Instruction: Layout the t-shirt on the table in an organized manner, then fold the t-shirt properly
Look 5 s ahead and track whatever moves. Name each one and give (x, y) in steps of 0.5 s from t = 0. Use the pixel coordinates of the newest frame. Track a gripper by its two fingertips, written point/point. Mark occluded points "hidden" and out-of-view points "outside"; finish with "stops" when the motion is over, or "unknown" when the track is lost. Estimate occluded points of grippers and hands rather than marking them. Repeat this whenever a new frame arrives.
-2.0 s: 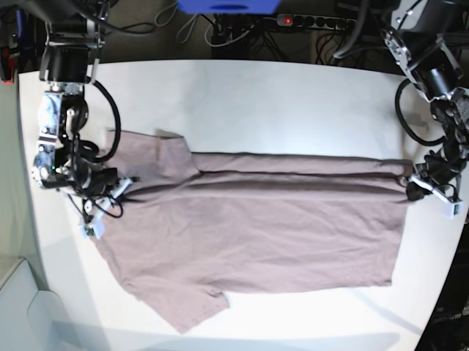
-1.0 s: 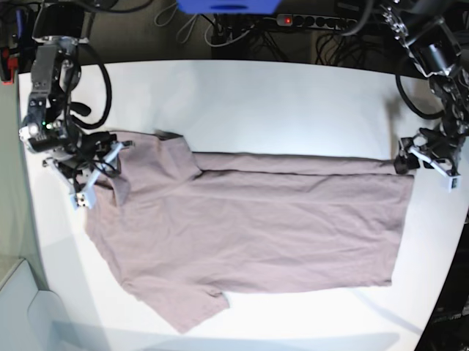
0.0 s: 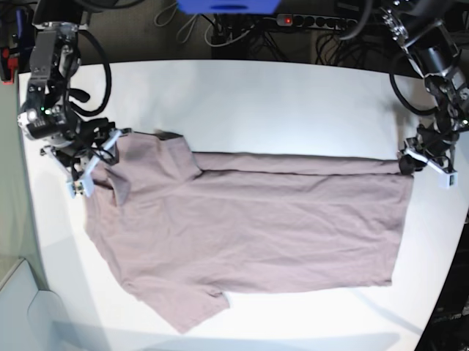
mauve t-shirt: (235, 222) (235, 222) (235, 222) (235, 222) (235, 222) (235, 224) (235, 240) (235, 238) (236, 240) (235, 238) (232, 210)
robot's left gripper: (410, 171)/(402, 173) (406, 170)/(405, 170) (406, 170)/(405, 170) (406, 170)/(405, 170) (406, 170)/(405, 170) (418, 181)/(417, 181) (428, 206)/(427, 206) (423, 220)/(422, 220) (431, 219)/(430, 219) (428, 226)/(427, 226) (416, 166)/(415, 166)
robot's right gripper: (117, 161)/(98, 164) (107, 153)/(88, 154) (99, 157)/(82, 157) (96, 158)/(85, 158) (90, 161)/(88, 161) (72, 181)/(71, 181) (66, 201)/(65, 201) (89, 203)/(88, 203) (86, 202)/(85, 203) (78, 202)/(77, 202) (73, 157)/(72, 158)

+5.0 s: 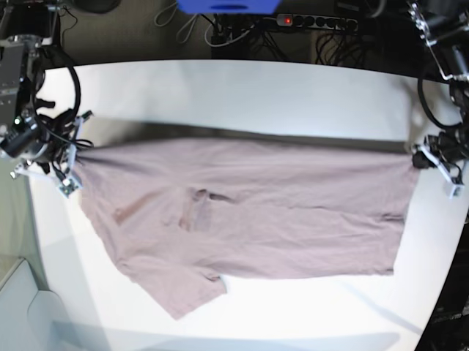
mauve t-shirt: (232, 210) (234, 179) (235, 170) (236, 161) (237, 154) stops
robot's left gripper: (416, 166)/(415, 166) (409, 120)/(408, 120) (428, 115)/(427, 115) (427, 106)/(426, 106) (433, 103)/(418, 100) (459, 114)/(444, 113) outside/(455, 122) outside/(455, 120) outside/(448, 118) outside/(460, 157) (421, 221)/(399, 222)
robot's right gripper: (73, 157)/(72, 158) (83, 98)/(82, 99) (81, 85)/(80, 86) (82, 71)/(81, 72) (65, 75)/(56, 81) (32, 143)/(22, 149) (115, 216)/(106, 220) (123, 225)/(114, 228) (126, 218)/(105, 225) (121, 215)/(119, 216) (122, 215)/(120, 216)

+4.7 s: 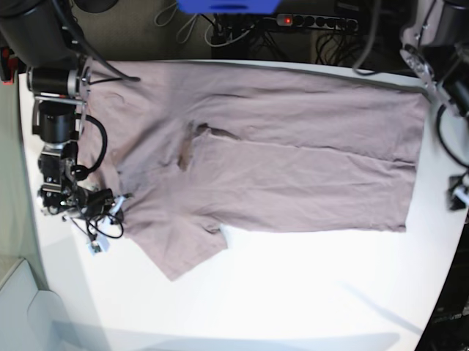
mauve t-shirt: (237, 155) (237, 155) (237, 155) (237, 155) (236, 154) (233, 152) (231, 149) (231, 143) (235, 129) (238, 116) (239, 110)
robot's left gripper: outside/(451, 204) (400, 219)/(379, 224) (409, 215)/(388, 220) (410, 214)/(388, 220) (407, 213)/(384, 215) (396, 214)/(389, 215) (390, 212)/(389, 212) (390, 213)/(390, 213) (414, 201)/(413, 201) (421, 172)/(420, 172) (427, 142)/(427, 142)
robot's right gripper: (122, 215)/(120, 216) (122, 215)/(120, 215) (121, 215)/(119, 216) (121, 215)/(119, 216) (121, 215)/(119, 215) (118, 215)/(116, 215) (108, 209)/(106, 209) (101, 200)/(99, 201) (91, 165)/(89, 167) (99, 123)/(96, 124) (100, 114)/(98, 116)

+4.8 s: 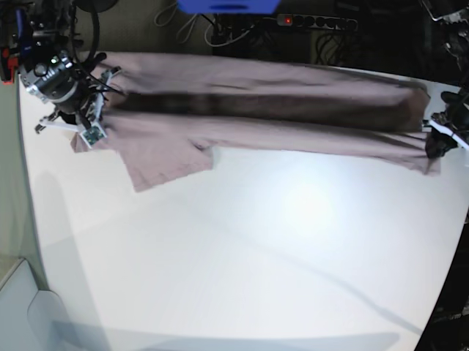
mauve t-shirt: (239, 111) (238, 109) (237, 106) (236, 105) (235, 112) (234, 122) (232, 126) (231, 130) stops
robot's left gripper: (430, 158)/(430, 158) (425, 130)/(425, 130) (420, 127)/(419, 126) (410, 138)/(409, 138) stops
robot's right gripper: (99, 121)/(97, 123) (104, 112)/(102, 114) (108, 104)/(106, 105) (110, 92)/(108, 94) (114, 90)/(107, 95) (121, 145)/(108, 154) (82, 142)/(67, 151) (72, 139)/(55, 151) (117, 203)/(98, 215) (150, 196)/(133, 204) (133, 200)/(131, 200)

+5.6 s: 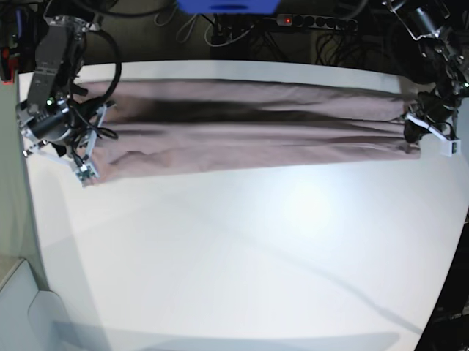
mauve t-shirt: (237, 126) (236, 125) (239, 129) (240, 132) (240, 135) (240, 135) (239, 137) (237, 140) (224, 142) (204, 143) (200, 143)
robot's left gripper: (408, 137)/(407, 137) (408, 137)/(407, 137) (412, 137)/(402, 139) (424, 135)/(403, 136) (427, 135)/(403, 135) (430, 127)/(405, 126) (421, 135)/(397, 136) (405, 143)/(403, 144) (380, 170)/(377, 169) (263, 160)/(260, 158) (230, 149)/(228, 146)
robot's right gripper: (83, 139)/(82, 140) (94, 110)/(92, 111) (103, 115)/(102, 116) (106, 121)/(105, 122) stops

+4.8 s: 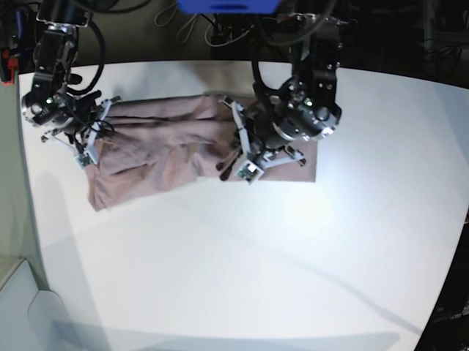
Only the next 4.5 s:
mauve t-shirt: (200, 143) (199, 143) (199, 143) (199, 143) (197, 141) (192, 134) (189, 129) (191, 133) (192, 139) (195, 138)
robot's left gripper: (238, 147)/(235, 145) (231, 154)/(229, 152) (227, 152)/(224, 149) (259, 194)/(243, 187) (312, 158)/(305, 156) (308, 155)/(306, 154) (311, 145)/(309, 144) (311, 138)/(308, 138) (310, 136)/(308, 135) (318, 153)/(316, 152)
robot's right gripper: (108, 125)/(106, 125) (108, 125)/(106, 125) (108, 124)/(106, 125) (107, 124)/(106, 125) (104, 106)/(85, 116) (89, 135)/(66, 145) (105, 125)/(84, 134) (103, 132)/(82, 137) (107, 149)/(96, 152) (103, 146)/(100, 147)

